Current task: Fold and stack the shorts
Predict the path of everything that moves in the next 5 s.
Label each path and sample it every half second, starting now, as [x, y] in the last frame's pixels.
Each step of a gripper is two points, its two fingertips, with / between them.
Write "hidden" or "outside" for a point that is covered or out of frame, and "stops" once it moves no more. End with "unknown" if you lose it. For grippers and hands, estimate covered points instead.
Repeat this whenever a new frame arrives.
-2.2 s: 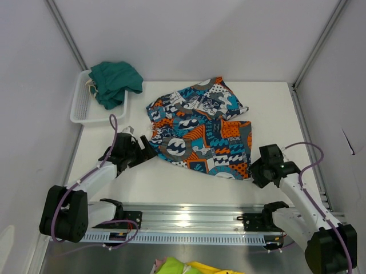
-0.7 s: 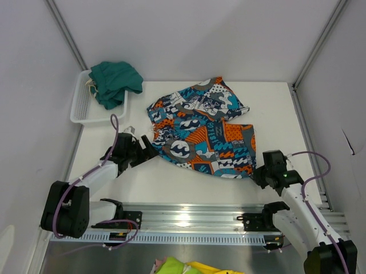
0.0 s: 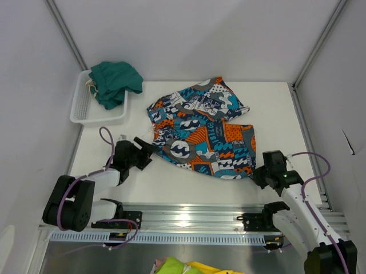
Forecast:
patterned blue and orange shorts: [204, 131] [204, 131] [204, 132] [202, 130] [199, 133] [198, 131] [197, 126] [196, 124] [195, 119] [192, 119] [190, 121]
robot's left gripper: [151, 159]/[158, 147] [150, 157]/[152, 145] [153, 152]/[153, 151] [147, 147]/[147, 147] [147, 166]/[147, 166] [144, 161]/[144, 161] [139, 150]/[139, 150] [134, 140]/[134, 140] [135, 131]/[135, 131] [132, 134]/[139, 119] [123, 127]/[133, 112]
robot's right gripper: [251, 176]/[251, 176] [249, 177]/[249, 177] [249, 178]/[249, 178] [250, 178]/[250, 178] [262, 167]/[262, 167] [263, 135]/[263, 135] [249, 98]/[249, 98] [238, 88]/[238, 88] [227, 76]/[227, 76] [218, 76]/[225, 84] [222, 83]/[232, 90]

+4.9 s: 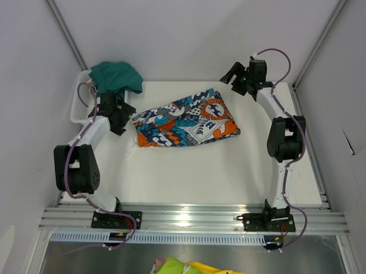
patterned blue and orange shorts: [190, 121] [190, 121] [192, 124] [196, 130] [201, 137] [202, 139] [202, 139] [204, 139] [207, 139] stops
robot's left gripper: [126, 129]/[135, 113] [124, 130]/[136, 116] [130, 138]/[143, 125] [134, 138]/[149, 127] [137, 131]/[152, 122] [145, 124]/[158, 117] [150, 123]/[160, 118] [155, 123]/[159, 120] [151, 124]/[157, 120] [148, 127]/[159, 119] [147, 145]/[159, 136]
robot's right gripper: [221, 81]/[231, 88] [220, 108]/[232, 114] [229, 134]/[234, 135] [237, 156]/[237, 156] [245, 160]/[245, 160] [238, 157]/[249, 159] [238, 131]/[245, 133] [234, 126]/[235, 127] [239, 126]/[240, 127] [213, 123]/[216, 124] [170, 128]/[172, 129]

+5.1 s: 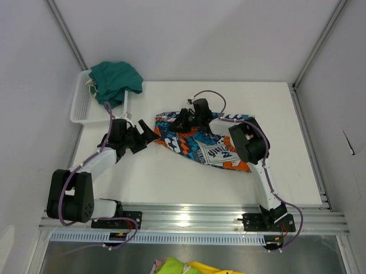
patterned blue and orange shorts: [208, 139] [208, 140] [208, 142] [208, 143] [206, 143] [206, 143] [206, 143] [206, 144] [207, 145] [210, 147] [211, 149]
robot's left gripper: [147, 145]/[159, 137] [151, 154]/[162, 144] [156, 149]/[165, 138] [159, 147]/[167, 135] [159, 149]/[167, 139] [160, 146]/[166, 137] [159, 155]/[164, 143] [163, 151]/[167, 139] [163, 149]/[167, 140] [170, 143]/[172, 140] [173, 141]/[173, 141]
robot's right gripper: [169, 128]/[171, 130] [172, 133]/[174, 135] [172, 139]/[175, 140] [171, 141]/[173, 143] [170, 142]/[172, 144] [170, 143]/[172, 144] [170, 143]/[172, 145] [170, 145]/[172, 146] [171, 150]/[173, 152] [173, 154]/[175, 155] [177, 154]/[181, 156]

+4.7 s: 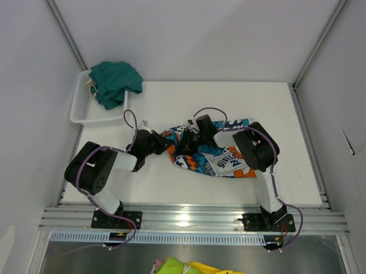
patterned blue and orange shorts: [212, 149] [211, 149] [211, 149] [211, 148] [205, 147] [200, 145] [198, 144] stops
robot's left gripper: [173, 142]/[173, 142] [170, 139]/[170, 139] [168, 147]/[168, 147] [162, 147]/[162, 147] [158, 137]/[158, 137] [158, 128]/[158, 128] [175, 125]/[175, 125] [195, 135]/[195, 135] [187, 135]/[187, 135] [184, 134]/[184, 134] [190, 133]/[190, 133]
robot's right gripper: [174, 154]/[176, 155] [184, 148]/[190, 151] [195, 142]/[197, 143] [195, 136]/[197, 138] [199, 137]/[201, 139] [189, 158]/[189, 158] [179, 158]/[179, 158] [171, 159]/[171, 159] [181, 146]/[184, 149] [214, 133]/[217, 137] [222, 137]/[226, 140]

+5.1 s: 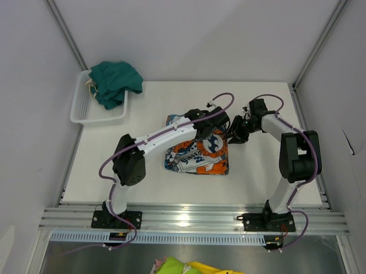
robot's left gripper: [190, 134]/[190, 134] [203, 140]/[203, 140] [207, 143]/[207, 143] [208, 140]/[220, 147] [197, 122]/[217, 129] [170, 132]/[188, 133] [174, 132]/[188, 133] [179, 136]/[186, 137] [183, 138]/[188, 138] [183, 127]/[188, 128] [195, 142]/[200, 143]
robot's right gripper: [223, 139]/[228, 142] [223, 148]/[228, 152] [222, 149]/[226, 152] [223, 150]/[227, 153] [222, 141]/[230, 149] [210, 134]/[223, 137] [205, 138]/[221, 139] [201, 136]/[217, 137] [209, 136]/[213, 137] [209, 129]/[210, 129] [207, 133]/[207, 134]

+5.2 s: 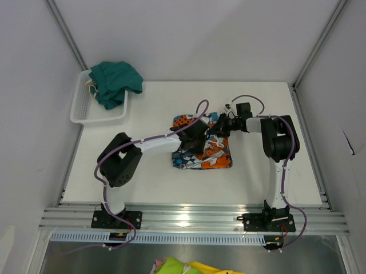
patterned blue and orange shorts: [201, 142] [204, 142] [204, 142] [204, 142] [204, 142] [202, 141] [199, 140] [188, 149] [181, 162] [183, 154] [184, 152]
robot's left gripper: [198, 151]/[203, 152] [204, 157]/[208, 158] [202, 155]/[218, 158] [172, 126]/[189, 125] [178, 132]/[190, 134] [176, 132]/[187, 133] [173, 134]/[183, 134] [164, 134]/[175, 133] [170, 146]/[179, 145] [180, 150]/[183, 150] [176, 153]/[178, 152]
robot's right gripper: [208, 134]/[208, 135] [209, 134]/[210, 134] [205, 124]/[214, 128] [220, 125]/[231, 133] [208, 153]/[218, 166] [207, 160]/[215, 174] [203, 162]/[204, 164] [184, 171]/[184, 171] [210, 165]/[210, 165] [207, 157]/[207, 157] [210, 155]/[210, 155]

